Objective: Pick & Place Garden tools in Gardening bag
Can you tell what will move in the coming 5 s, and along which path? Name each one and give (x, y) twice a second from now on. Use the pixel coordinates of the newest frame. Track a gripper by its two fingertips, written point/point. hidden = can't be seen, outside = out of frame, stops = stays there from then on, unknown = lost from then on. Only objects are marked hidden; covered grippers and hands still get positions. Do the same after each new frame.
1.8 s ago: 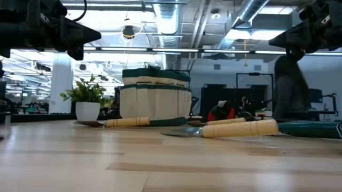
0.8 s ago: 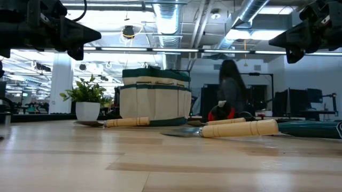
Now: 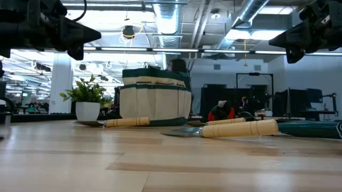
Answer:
robot's left gripper: (101, 35)/(100, 35) (101, 34)/(100, 34) (101, 33)/(100, 33) (103, 33)/(102, 33) (103, 32)/(102, 32) (103, 32)/(102, 32) (103, 32)/(102, 32) (103, 32)/(102, 32) (110, 47)/(110, 47) stops
robot's right gripper: (269, 42)/(269, 42) (269, 42)/(269, 42) (269, 45)/(269, 45) (269, 44)/(269, 44) (268, 46)/(268, 46) (269, 53)/(269, 54) (268, 46)/(268, 46) (254, 51)/(254, 51) (248, 61)/(248, 61) (249, 66)/(249, 66) (248, 64)/(248, 64)

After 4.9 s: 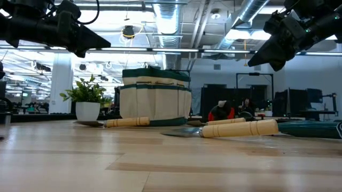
green pruning shears: (302, 129) (302, 129) (302, 129) (302, 129) (302, 129) (302, 129) (302, 129) (302, 129) (302, 129) (302, 128) (297, 117)
robot's right gripper: (248, 64)/(248, 64) (248, 64)/(248, 64) (252, 65)/(252, 65) (261, 59)/(261, 59) (293, 84)/(293, 84) (277, 93)/(277, 93) (309, 110)/(309, 114) (321, 127)/(321, 134) (319, 136)/(320, 140) (318, 138)/(318, 139) (312, 124)/(312, 125)

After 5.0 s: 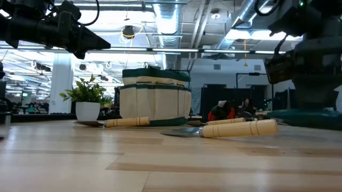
green pruning shears: (297, 117) (269, 84) (227, 47) (201, 60) (168, 60) (163, 52) (161, 29) (158, 26) (160, 44) (162, 62) hidden
robot's right gripper: (312, 124)/(312, 125) (288, 89)/(287, 91) (236, 56)/(236, 57) (206, 68)/(206, 69) (176, 65)/(176, 65) (173, 59)/(173, 58) (169, 33)/(169, 33) (166, 30)/(166, 29) (168, 59)/(168, 58) (172, 67)/(172, 67) (169, 89)/(169, 89)

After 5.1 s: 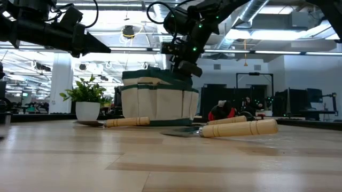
robot's right gripper: (169, 89)/(169, 89) (171, 90)/(169, 86) (167, 75)/(166, 72) (178, 56)/(177, 55) (185, 46)/(185, 46) (195, 52)/(196, 52) (202, 70)/(202, 70) (217, 82)/(217, 82) (225, 85)/(226, 85) (227, 101)/(229, 100) (226, 101)/(229, 98)

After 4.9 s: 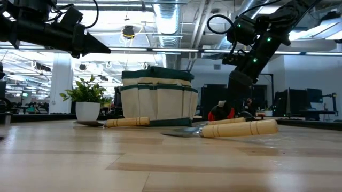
red and black gloves: (222, 112) (222, 112) (222, 112) (221, 112) (222, 110) (216, 96) (202, 68) (186, 46) (173, 54) (173, 66) (169, 80)
robot's right gripper: (226, 101)/(229, 98) (226, 101)/(229, 98) (227, 114)/(231, 109) (221, 107)/(224, 104) (223, 106)/(223, 106) (221, 82)/(221, 82) (214, 31)/(214, 31) (195, 35)/(195, 35) (182, 40)/(182, 40) (177, 59)/(177, 59) (174, 71)/(174, 71)

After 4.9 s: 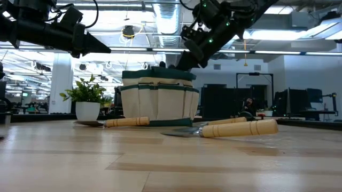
robot's right gripper: (174, 73)/(174, 73) (177, 54)/(179, 56) (199, 54)/(200, 54) (212, 47)/(212, 47) (220, 56)/(220, 56) (227, 72)/(227, 72) (237, 90)/(237, 90) (219, 106)/(219, 106) (206, 117)/(206, 117) (199, 113)/(201, 117) (202, 121)/(205, 126)

